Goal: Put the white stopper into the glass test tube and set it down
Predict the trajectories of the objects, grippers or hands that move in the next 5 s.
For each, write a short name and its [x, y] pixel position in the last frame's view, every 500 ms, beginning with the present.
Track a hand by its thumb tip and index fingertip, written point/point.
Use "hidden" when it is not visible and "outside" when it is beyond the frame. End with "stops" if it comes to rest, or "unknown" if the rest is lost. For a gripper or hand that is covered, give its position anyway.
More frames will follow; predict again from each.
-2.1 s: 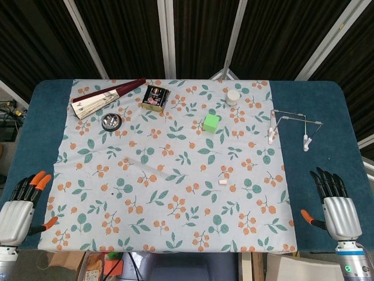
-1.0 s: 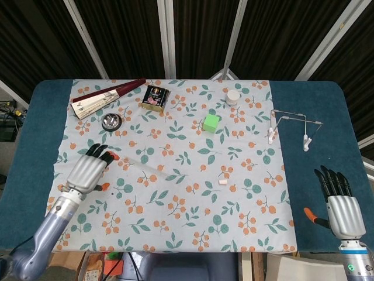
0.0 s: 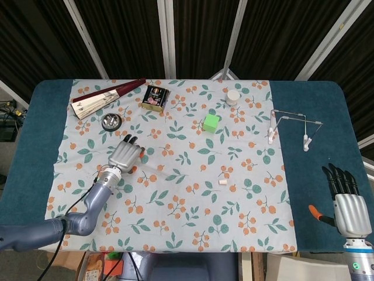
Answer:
glass test tube: [147, 167] [147, 167] [147, 167] [148, 164] [151, 161] [151, 153] [145, 146] [139, 144] [137, 142] stops
left robot hand: [136, 167]/[143, 153] [138, 166]/[144, 156] [138, 167]/[144, 157] [141, 167]/[146, 159] [144, 166]/[148, 157] [145, 159]/[146, 150] [139, 151]/[141, 142] [134, 150]/[136, 141] [131, 148]/[133, 139] stops
right robot hand: [310, 205]/[323, 167] [310, 205]/[323, 166] [310, 205]/[323, 166] [309, 205]/[323, 166] [308, 205]/[321, 166] [298, 201]/[307, 165] [273, 196]/[272, 172] [246, 198]/[243, 180] [232, 193]/[229, 177] [227, 189]/[226, 177] [226, 187]/[226, 178]

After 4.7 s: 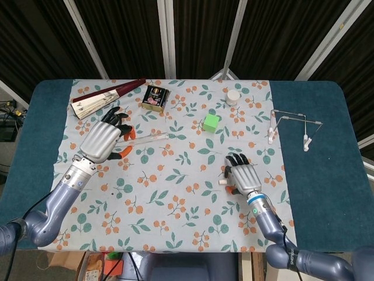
glass test tube: [137, 141] [137, 141] [136, 140] [137, 141] [141, 143] [151, 144] [160, 144] [162, 142] [164, 140] [167, 140] [170, 140]
white stopper: [223, 182] [223, 182] [223, 182] [224, 181] [227, 175] [235, 156] [240, 137] [239, 125] [233, 123] [222, 126] [212, 130]
left robot hand: [131, 147]/[133, 138] [131, 147]/[133, 138] [131, 146]/[132, 138] [131, 147]/[133, 139] [136, 149]/[138, 140] [146, 150]/[147, 142] [154, 149]/[156, 140] [158, 148]/[160, 140] [161, 147]/[162, 139] [163, 147]/[164, 139] [166, 147]/[167, 140]
right robot hand: [226, 187]/[226, 177] [226, 187]/[226, 178] [226, 186]/[226, 178] [226, 184]/[226, 177] [229, 178]/[230, 171] [237, 159]/[238, 152] [243, 141]/[242, 133] [243, 128]/[241, 121] [236, 127]/[232, 119] [226, 130]/[219, 121] [215, 133]/[208, 125]

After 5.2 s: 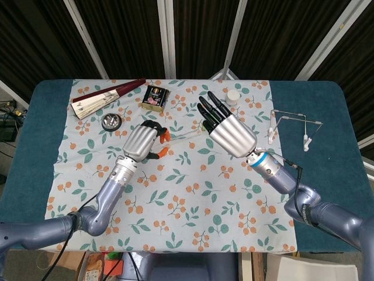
right robot hand: [212, 134]/[206, 126] [210, 135]/[203, 127] [210, 136]/[204, 128] [210, 136]/[204, 128] [209, 138]/[203, 130] [209, 139]/[203, 131] [209, 139]/[203, 131] [208, 139]/[202, 131] [208, 139]/[200, 129] [209, 141]/[190, 121] [217, 139]/[194, 115]

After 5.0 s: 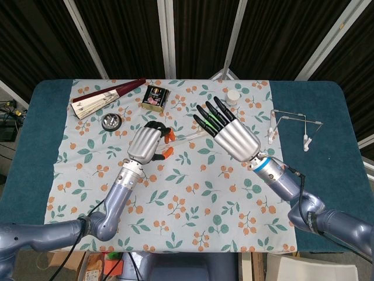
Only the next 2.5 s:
glass test tube: [175, 142] [171, 152] [167, 165] [163, 169] [163, 173] [163, 173]
white stopper: [203, 133] [198, 145] [192, 160] [187, 168] [185, 183] [185, 183]
left robot hand: [172, 148]/[173, 140] [163, 158]/[164, 150] [158, 169]/[160, 162] [152, 175]/[155, 165] [140, 181]/[148, 158] [123, 180]/[127, 144]
right robot hand: [217, 139]/[194, 115] [235, 133]/[214, 108] [239, 132]/[217, 105] [243, 135]/[221, 107] [252, 144]/[233, 114] [271, 159]/[261, 125]

